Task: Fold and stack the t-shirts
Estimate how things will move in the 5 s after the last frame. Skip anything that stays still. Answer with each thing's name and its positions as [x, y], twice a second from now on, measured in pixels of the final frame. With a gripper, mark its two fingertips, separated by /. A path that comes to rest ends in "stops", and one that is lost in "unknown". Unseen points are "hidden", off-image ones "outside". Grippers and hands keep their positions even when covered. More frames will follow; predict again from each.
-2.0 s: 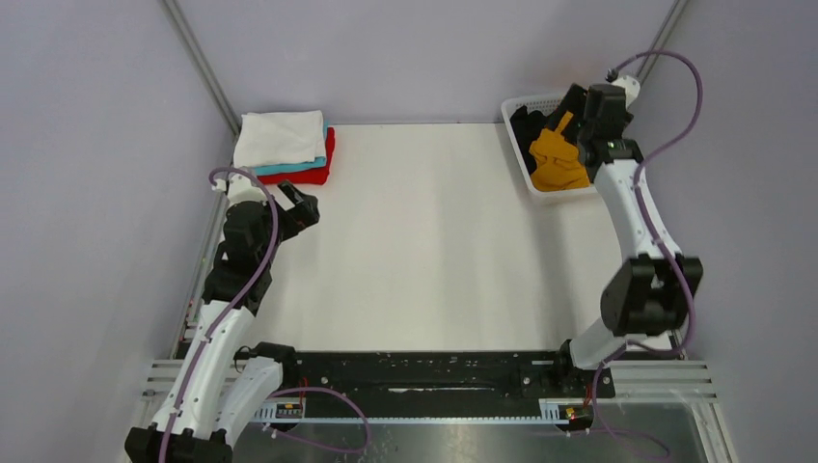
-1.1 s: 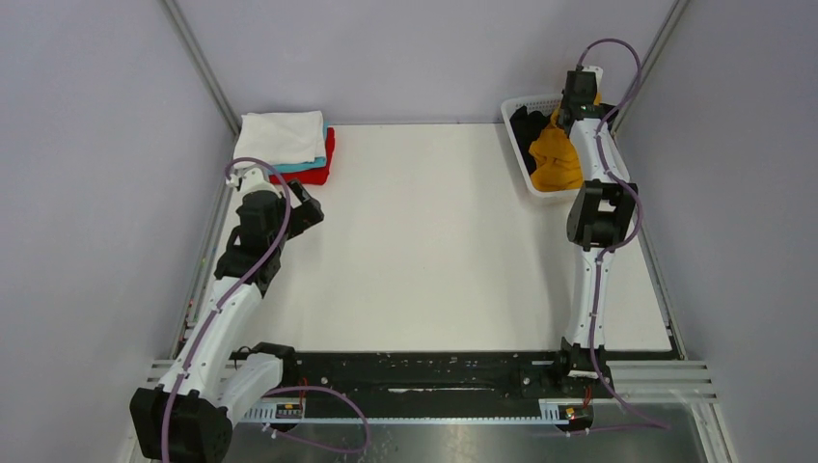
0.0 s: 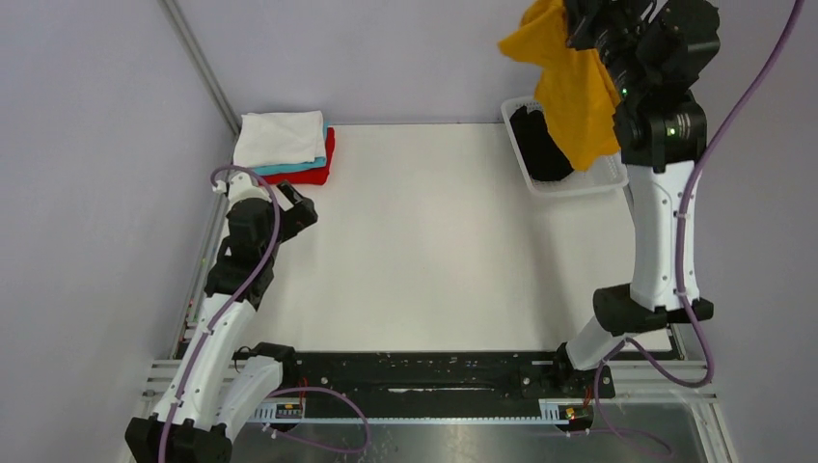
orange t-shirt: [573, 79] [508, 151] [452, 238] [428, 274] [426, 275] [423, 267] [420, 250] [423, 238] [437, 240] [439, 251] [422, 275]
robot's left gripper: [276, 219]/[308, 200] [280, 221]/[312, 203] [316, 236]/[344, 218] [362, 322]/[393, 317] [384, 334]/[395, 333] [388, 311]/[388, 311] [355, 270]/[355, 270] [286, 190]/[286, 190] [214, 193]/[214, 193] [287, 175]/[287, 175] [304, 224]/[334, 206]
robot's right gripper: outside [488, 127]/[488, 127] [473, 226]/[504, 229] [477, 234]/[507, 235] [452, 256]/[481, 255] [436, 258]/[459, 253] [492, 236]/[492, 236] [571, 181]/[571, 181] [648, 161]/[648, 161] [553, 133]/[553, 133] [474, 187]/[506, 190]

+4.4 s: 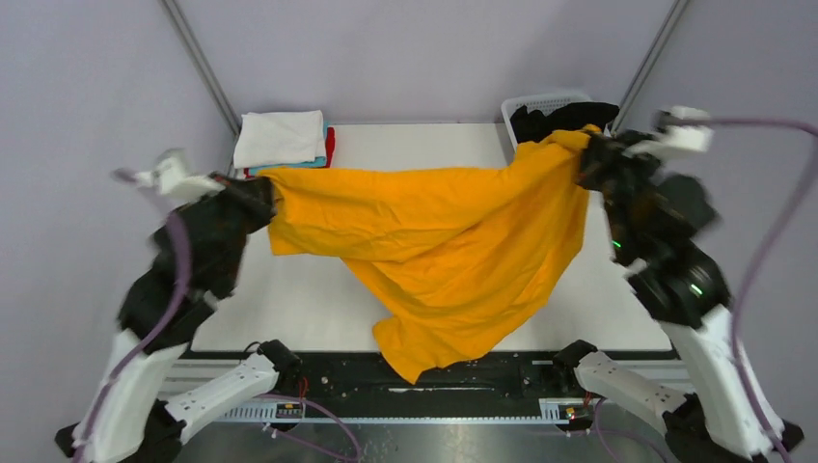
orange t-shirt: [442, 246] [424, 271] [422, 275] [422, 275] [422, 275] [418, 269] [422, 261] [448, 241] stops
robot's left gripper: [269, 176]/[269, 176] [303, 229]/[333, 212] [296, 246]/[326, 224] [303, 277]/[332, 258] [317, 256]/[317, 256] [323, 190]/[323, 190] [337, 199]/[365, 181] [296, 252]/[325, 230] [281, 250]/[303, 228] [297, 237]/[302, 232] [301, 252]/[301, 252]
robot's right gripper: [583, 131]/[583, 131] [479, 192]/[501, 193] [476, 203]/[512, 208] [433, 284]/[465, 280] [438, 292]/[470, 289] [440, 287]/[474, 284] [464, 277]/[499, 278] [479, 228]/[511, 237] [490, 219]/[523, 227] [494, 227]/[527, 235] [492, 242]/[526, 249]

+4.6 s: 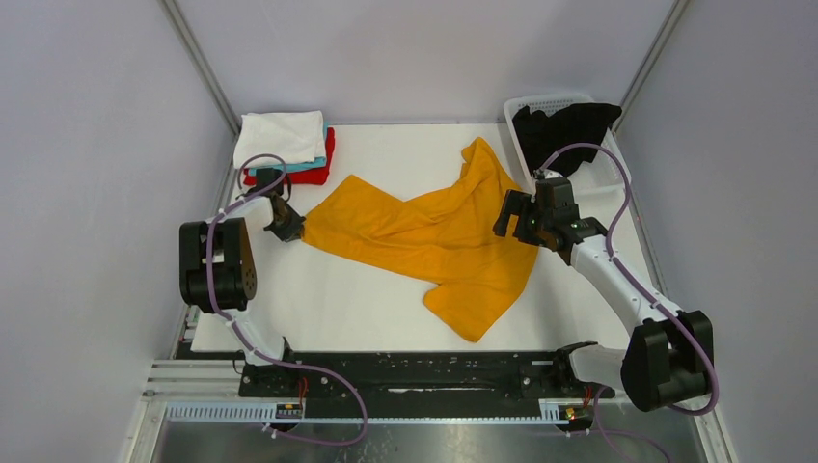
orange t-shirt: [450, 239] [449, 239] [448, 238] [438, 229] [422, 214] [420, 223] [451, 275] [414, 285] [422, 265] [417, 258] [415, 258]
robot's left gripper: [301, 235]/[301, 235] [301, 260]/[301, 260] [299, 270]/[299, 270] [298, 269]/[298, 269] [295, 226]/[295, 226] [229, 157]/[229, 157] [142, 179]/[142, 179] [258, 152]/[258, 152] [307, 172]/[307, 172] [293, 171]/[316, 150] [305, 202]/[333, 181]
robot's right gripper: [494, 227]/[528, 235] [475, 263]/[510, 265] [460, 339]/[488, 332] [476, 334]/[476, 334] [499, 248]/[499, 248] [616, 159]/[616, 159] [726, 165]/[726, 165] [561, 138]/[561, 138] [491, 145]/[491, 145] [470, 120]/[496, 121] [451, 173]/[481, 179]

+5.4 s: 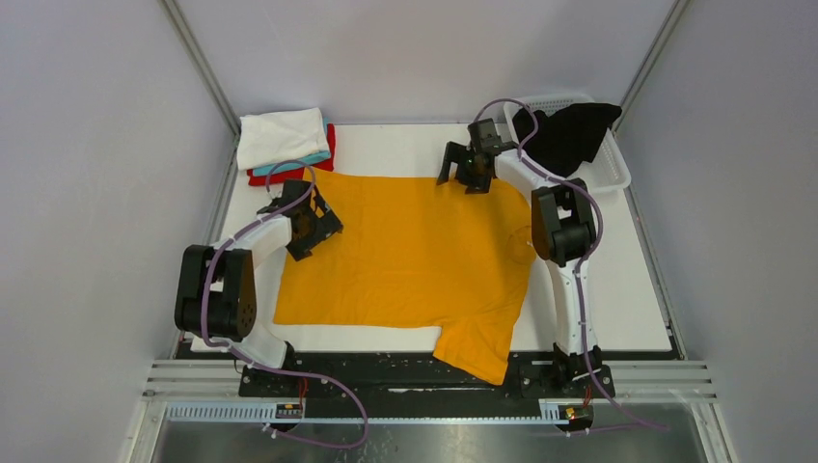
robot's right gripper: [437, 181]/[465, 189] [421, 140]/[445, 152] [436, 162]/[465, 171] [519, 268]/[549, 280] [521, 288]/[522, 288] [493, 265]/[494, 265] [463, 260]/[499, 263] [512, 313]/[534, 319] [502, 309]/[518, 313] [500, 312]/[511, 314] [514, 316]/[514, 316]

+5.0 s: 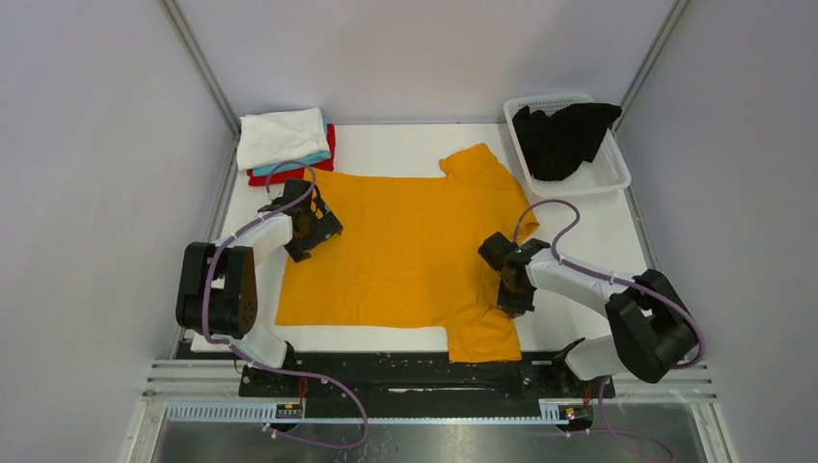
robot's left gripper: [310, 254]/[337, 233] [309, 253]/[336, 232] [307, 253]/[334, 232] [307, 248]/[334, 227] [314, 236]/[341, 217] [313, 216]/[340, 198] [294, 242]/[324, 219] [274, 328]/[296, 300] [288, 317]/[296, 304] [294, 298]/[294, 298] [294, 295]/[294, 295]
robot's right gripper: [513, 316]/[513, 316] [529, 343]/[529, 343] [511, 294]/[549, 309] [476, 255]/[511, 261] [460, 239]/[493, 245] [456, 215]/[487, 224] [481, 215]/[514, 225] [474, 236]/[505, 248] [482, 229]/[514, 241] [489, 235]/[522, 246] [485, 338]/[520, 336]

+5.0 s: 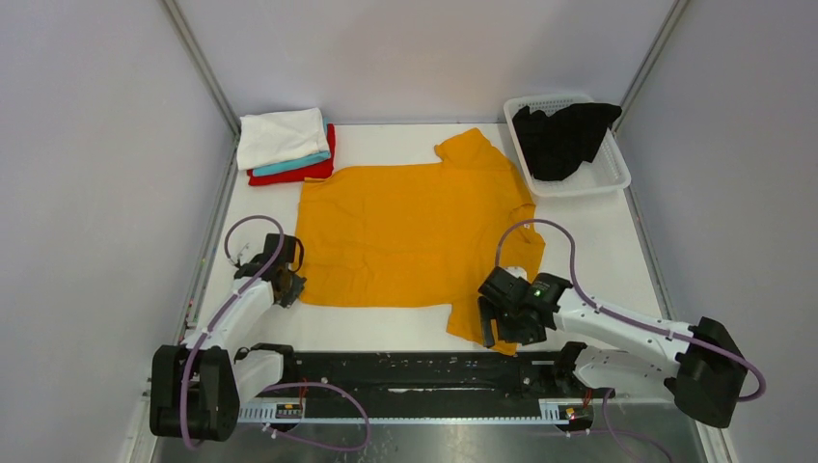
orange t-shirt: [421, 239] [421, 240] [422, 244] [421, 249] [423, 232] [423, 225] [423, 223] [423, 223] [423, 223] [423, 224] [422, 235]
robot's left gripper: [294, 295]/[294, 295] [292, 294]/[292, 294] [285, 304]/[285, 304] [290, 298]/[290, 298] [293, 259]/[293, 259] [295, 244]/[295, 244] [286, 234]/[304, 204] [300, 252]/[321, 225] [298, 253]/[321, 226] [326, 239]/[351, 217] [326, 263]/[350, 241]
robot's right gripper: [488, 344]/[522, 342] [490, 347]/[507, 346] [507, 357]/[507, 357] [500, 340]/[500, 340] [505, 272]/[505, 272] [500, 239]/[500, 239] [478, 200]/[507, 203] [460, 245]/[492, 253] [435, 203]/[463, 214] [461, 231]/[493, 240] [470, 262]/[501, 273]

